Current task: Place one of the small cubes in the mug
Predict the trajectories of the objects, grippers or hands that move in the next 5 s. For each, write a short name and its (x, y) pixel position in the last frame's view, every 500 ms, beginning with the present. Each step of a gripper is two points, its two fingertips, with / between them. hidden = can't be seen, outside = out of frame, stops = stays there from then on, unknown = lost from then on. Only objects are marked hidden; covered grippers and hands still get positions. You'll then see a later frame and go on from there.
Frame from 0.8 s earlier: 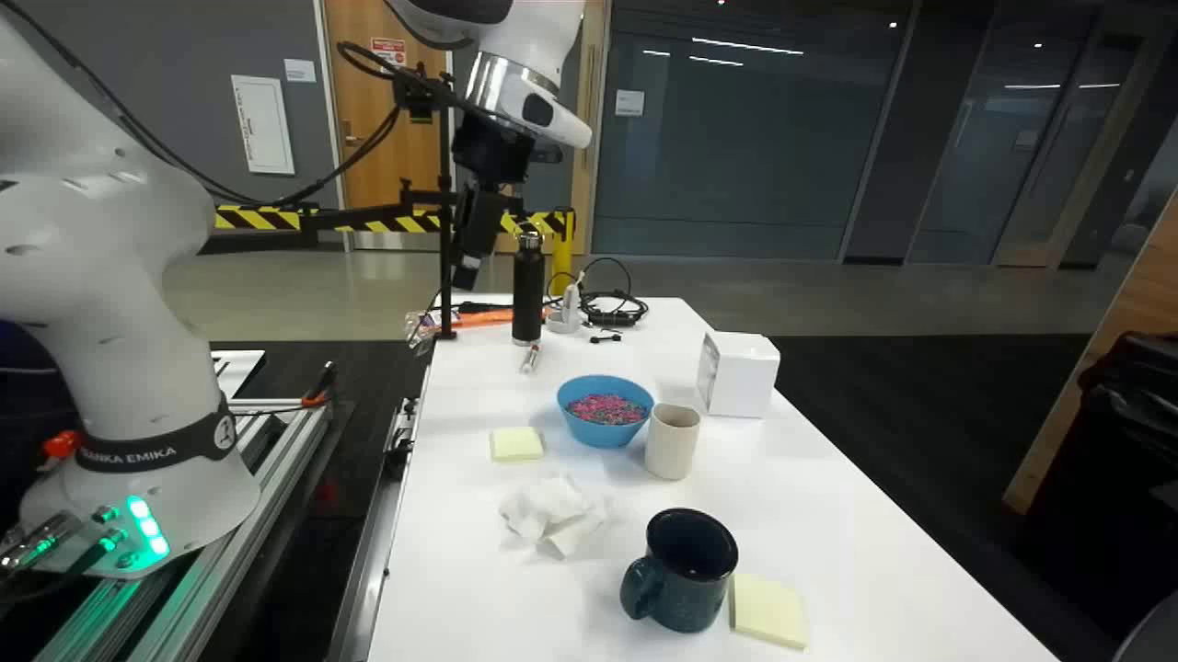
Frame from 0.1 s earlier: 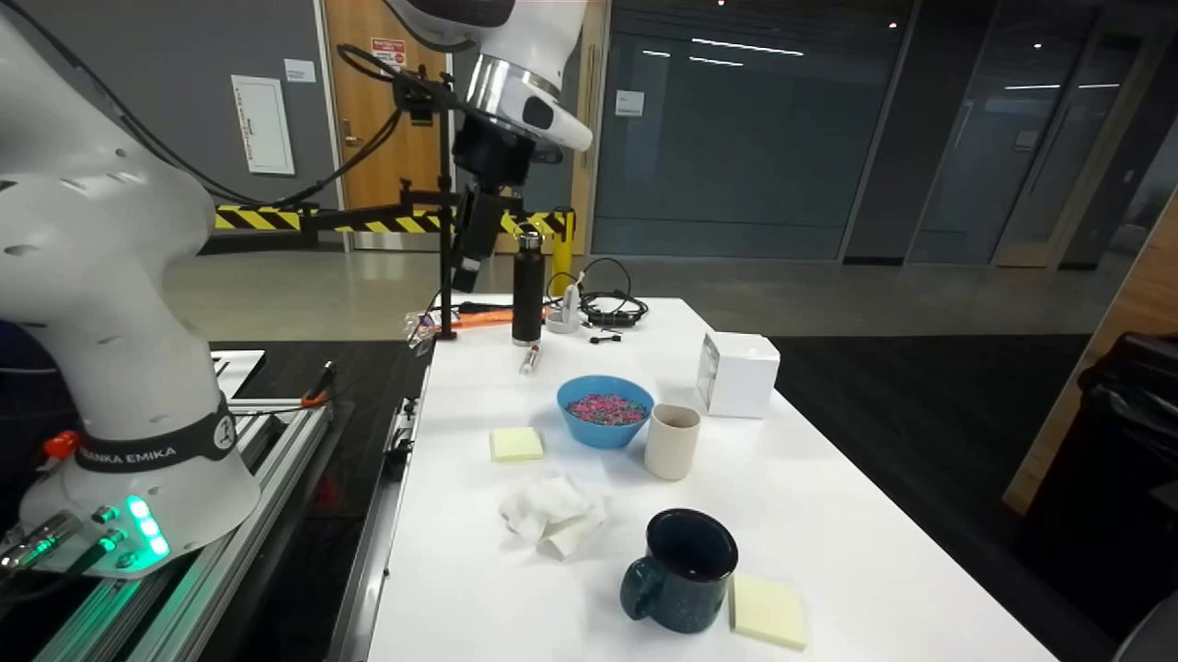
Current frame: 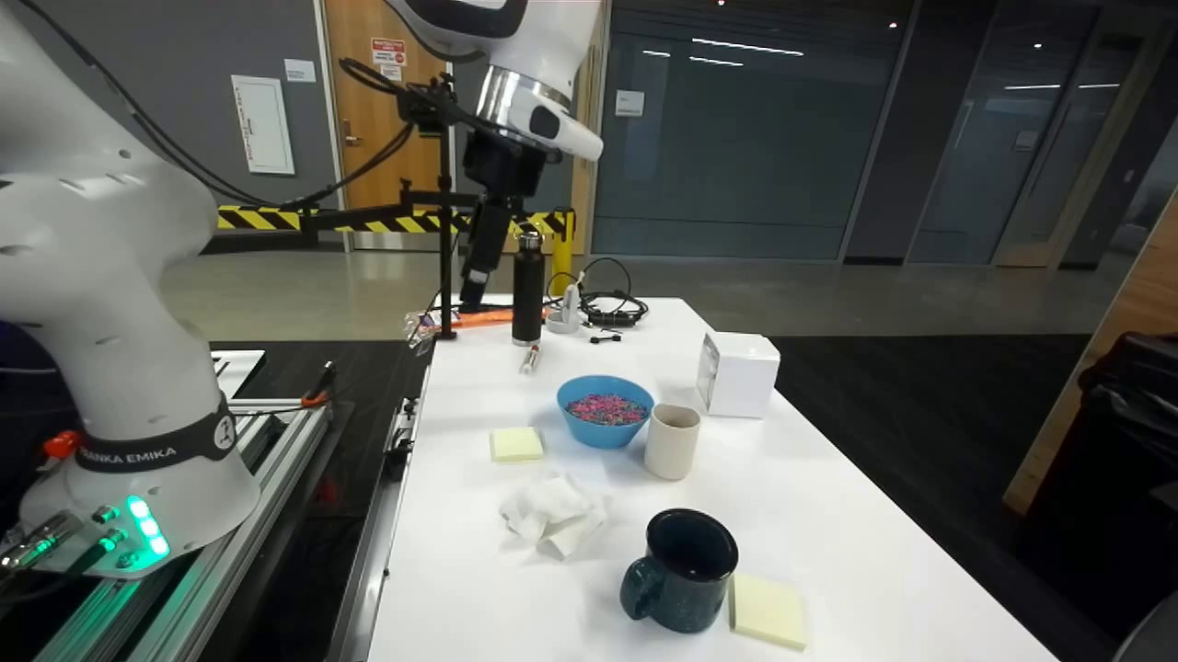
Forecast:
gripper: (470, 303)/(472, 282) (505, 419)/(533, 377) (553, 492)/(592, 437) (570, 509)/(609, 453) (586, 585)/(618, 524) (590, 643)/(623, 574) outside/(618, 621) outside/(632, 627) outside/(627, 633) outside/(613, 651) outside

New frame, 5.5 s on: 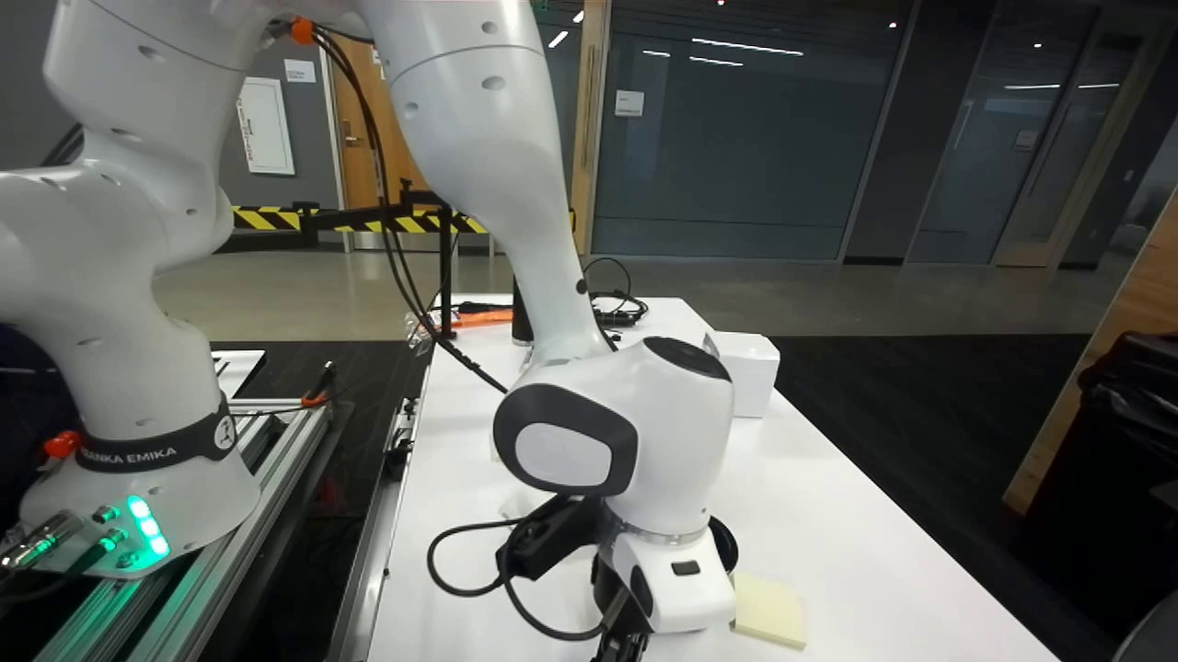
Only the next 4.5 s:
small pale wooden cube: hidden hidden hidden hidden (694, 520) (695, 514) (699, 516) (705, 515) (696, 531) (687, 562)
gripper: outside outside outside (659, 658)/(676, 627) (704, 565)/(715, 540) (710, 532)/(718, 509) (714, 541)/(721, 518) (720, 539)/(725, 517) (718, 538)/(722, 513) (716, 543)/(725, 493)

